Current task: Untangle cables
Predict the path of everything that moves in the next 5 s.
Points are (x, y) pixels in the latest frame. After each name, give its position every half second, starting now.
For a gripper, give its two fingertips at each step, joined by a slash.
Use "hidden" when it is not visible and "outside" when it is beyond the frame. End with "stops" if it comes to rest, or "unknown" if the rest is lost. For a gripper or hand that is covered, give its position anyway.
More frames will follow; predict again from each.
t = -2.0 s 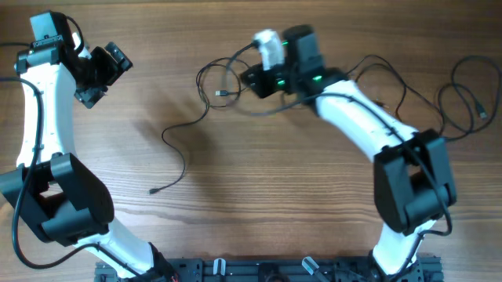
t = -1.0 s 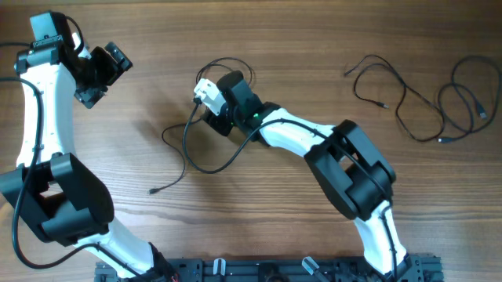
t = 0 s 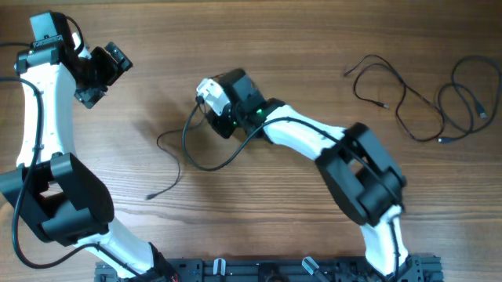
thin black USB cable: (201, 118) (203, 131) (206, 141) (205, 141) (204, 141) (203, 141) (202, 140) (202, 140) (202, 141) (198, 142) (202, 127)
robot's right gripper: (206, 115)/(206, 115) (208, 127)/(209, 127) (216, 122)/(226, 116) (201, 141)/(214, 131) (201, 137)/(219, 122) (186, 127)/(197, 113) (183, 142)/(190, 135) (188, 138)/(198, 130) (193, 140)/(201, 135) (194, 144)/(195, 143) (203, 98)/(203, 98)

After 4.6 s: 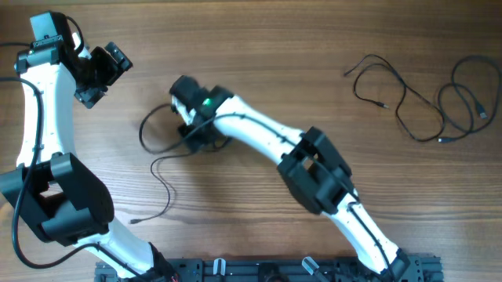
thin black USB cable: (198, 143) (203, 123) (209, 105) (241, 73) (277, 51) (275, 78) (282, 102) (271, 116) (244, 114) (235, 115) (238, 114)
robot's left gripper: (105, 92)/(131, 66) (104, 91)/(131, 65) (112, 89)/(137, 63) (111, 81)/(122, 52) (107, 89)/(119, 58) stops
robot's right gripper: (190, 142)/(191, 142) (206, 89)/(206, 89) (210, 80)/(210, 80) outside outside (252, 46)/(252, 46) (247, 97)/(247, 97) (254, 112)/(254, 112) (239, 103)/(239, 103) (210, 103)/(236, 99) (209, 99)/(240, 98)

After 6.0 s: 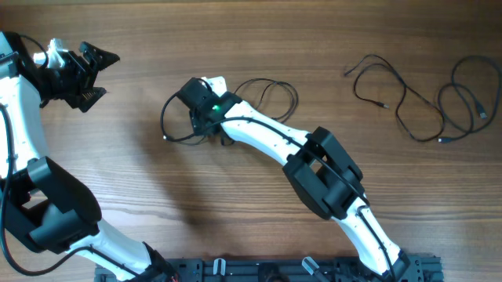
thin black USB cable: (247, 110) (246, 111) (246, 112) (215, 87) (191, 58) (200, 51) (257, 66) (400, 102) (318, 80) (260, 71) (260, 86)
robot's right gripper: (204, 120)/(238, 112) (205, 119)/(229, 114) (216, 117)/(217, 117) (193, 92)/(194, 92) (243, 8)/(243, 8) (238, 24)/(239, 24) outside (441, 29)/(441, 28) outside (223, 5)/(223, 5) (238, 39)/(238, 39)

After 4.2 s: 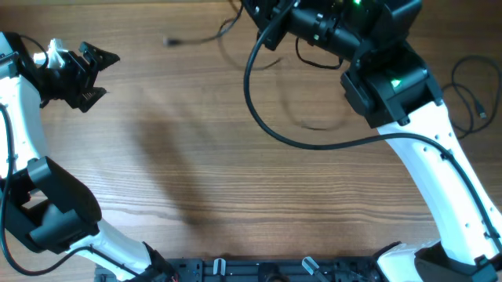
thin black USB cable: (271, 55) (253, 82) (264, 88) (267, 92) (269, 96) (262, 97) (249, 96) (239, 96) (236, 97) (234, 97) (232, 97)
robot's right gripper: outside (222, 16)/(222, 16) (249, 47)/(249, 47) (259, 71)/(259, 71) (261, 93)/(269, 93) (261, 98)/(291, 100) (243, 106)/(268, 97) (245, 122)/(261, 107) (261, 129)/(266, 123) (252, 134)/(252, 134) (211, 125)/(231, 105)

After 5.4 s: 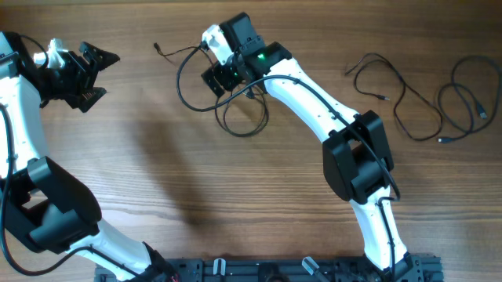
thin black USB cable: (232, 96) (232, 96) (243, 102) (243, 103) (243, 103) (242, 103) (245, 110) (255, 127) (264, 144) (266, 151) (264, 151)
robot's right gripper: (206, 81)/(231, 57) (215, 83)/(237, 63) (251, 85)/(252, 84) (224, 79)/(235, 72) (207, 57)/(220, 32) (206, 62)/(214, 34) (208, 61)/(212, 49) (204, 40)/(204, 40) (236, 91)/(237, 90) (236, 101)/(236, 100) (216, 112)/(228, 111)

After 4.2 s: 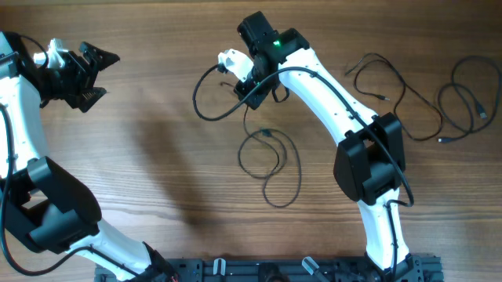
robot's right gripper: (241, 100)/(242, 99) (222, 99)/(223, 99) (223, 123)/(246, 121) (240, 143)/(268, 130) (235, 172)/(258, 144) (250, 173)/(257, 166) (241, 180)/(264, 153) (242, 173)/(264, 154) (249, 158)/(277, 138) (241, 171)/(268, 153) (237, 187)/(256, 167)

